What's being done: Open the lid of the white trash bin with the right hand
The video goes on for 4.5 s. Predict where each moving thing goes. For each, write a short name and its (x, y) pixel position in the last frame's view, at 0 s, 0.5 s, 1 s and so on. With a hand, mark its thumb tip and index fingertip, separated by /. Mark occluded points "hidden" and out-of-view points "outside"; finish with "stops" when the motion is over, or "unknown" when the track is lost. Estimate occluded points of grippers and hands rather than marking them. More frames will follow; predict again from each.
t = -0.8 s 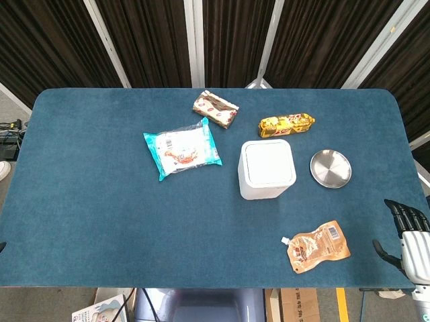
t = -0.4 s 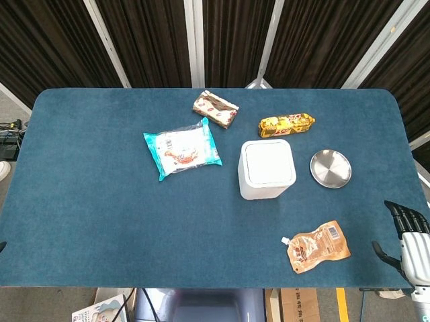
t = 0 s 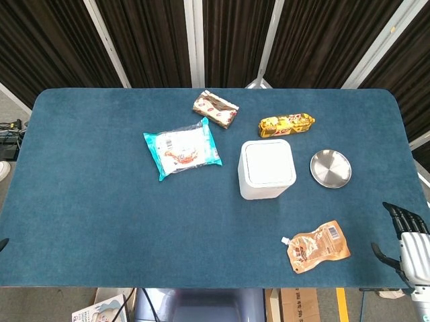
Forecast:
right hand: (372, 243)/(384, 203) (369, 233)/(380, 194) (347, 216)/(332, 181) (313, 204)/(296, 176) (296, 201)/(279, 175) (289, 199)/(273, 175) (289, 199)/(273, 175) (301, 192)/(295, 156) (335, 210)/(338, 166) (359, 234)/(367, 192)

